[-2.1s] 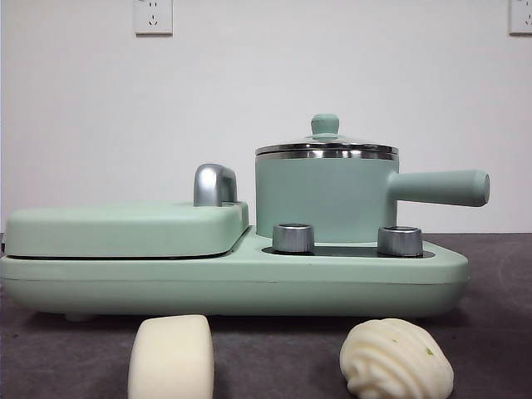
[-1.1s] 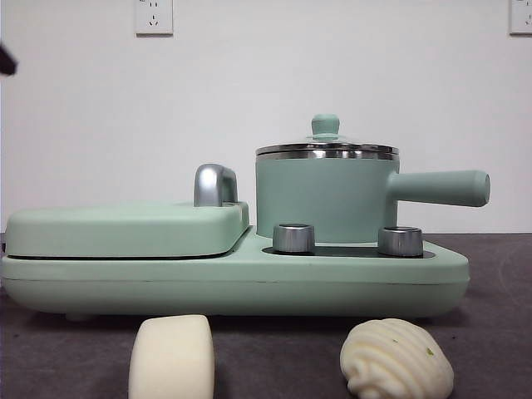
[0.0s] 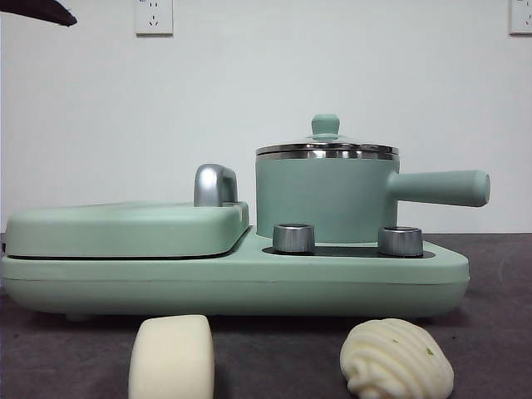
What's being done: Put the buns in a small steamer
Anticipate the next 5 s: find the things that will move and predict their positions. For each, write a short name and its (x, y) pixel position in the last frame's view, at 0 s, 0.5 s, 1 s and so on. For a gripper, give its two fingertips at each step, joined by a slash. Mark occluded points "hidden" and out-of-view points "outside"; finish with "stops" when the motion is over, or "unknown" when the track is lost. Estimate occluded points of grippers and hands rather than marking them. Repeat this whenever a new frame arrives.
glass pot lid with green knob: (327, 139) (327, 139) (327, 139) (327, 139) (327, 139) (327, 139) (327, 139) (325, 124) (266, 90) (176, 75) (134, 81)
left gripper: (75, 22)/(104, 0) (84, 32)/(120, 0) (145, 38)/(185, 0) (213, 80)/(263, 38) (278, 106)/(327, 76) (303, 129)/(345, 110) (311, 135)/(340, 125) (312, 115)/(335, 109) (255, 77)/(277, 71) (167, 62)/(189, 58) (126, 68)/(148, 65)
right gripper: outside outside outside outside outside outside outside outside (337, 0)/(409, 64) (214, 115)/(330, 170) (130, 298)/(238, 312)

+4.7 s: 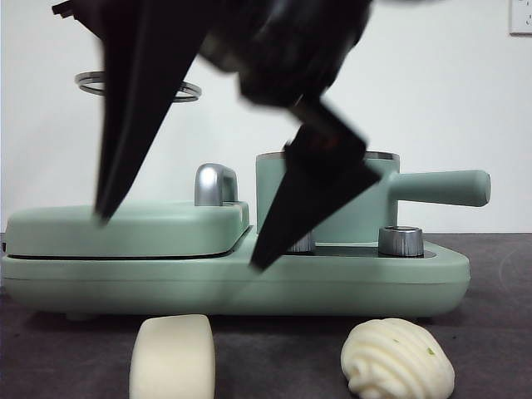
smooth rectangular white bun: (171, 361) (185, 357) (252, 236) (304, 143) hidden hidden hidden hidden hidden hidden hidden
twisted scallion bun: (396, 362) (396, 362) (396, 362) (396, 362) (396, 362) (396, 362) (396, 362) (396, 362) (396, 362) (375, 241) (346, 126)
right gripper: (101, 221)/(257, 268) (156, 362)/(222, 347) (233, 238)/(276, 227) (291, 148)/(319, 143) (282, 154)/(322, 160) (284, 39)/(334, 60) outside (368, 276)/(444, 288) (376, 348)/(433, 339) (363, 230)/(404, 224) (339, 117)/(365, 115)

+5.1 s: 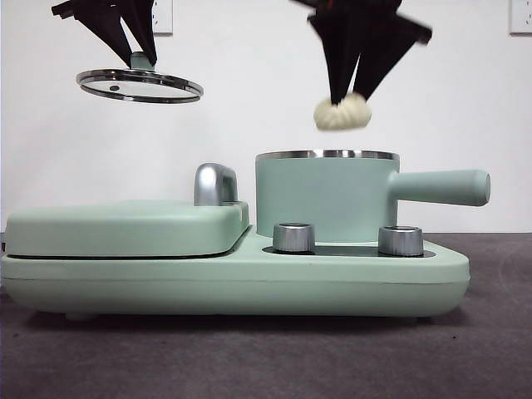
glass pot lid with green knob: (140, 81) (140, 81) (143, 81) (201, 72) (289, 54) (326, 100) (326, 125) (327, 135) (328, 140) stops
left gripper: (132, 67)/(155, 64) (132, 67)/(155, 64) (135, 67)/(157, 64) (189, 56)/(212, 53) (273, 36)/(300, 30) (313, 88)/(337, 81) (314, 113)/(338, 107) (316, 127)/(339, 121) (295, 118)/(344, 96) outside outside
right gripper: (336, 104)/(360, 102) (336, 161)/(364, 162) (322, 129)/(367, 137) outside outside outside outside outside outside outside outside

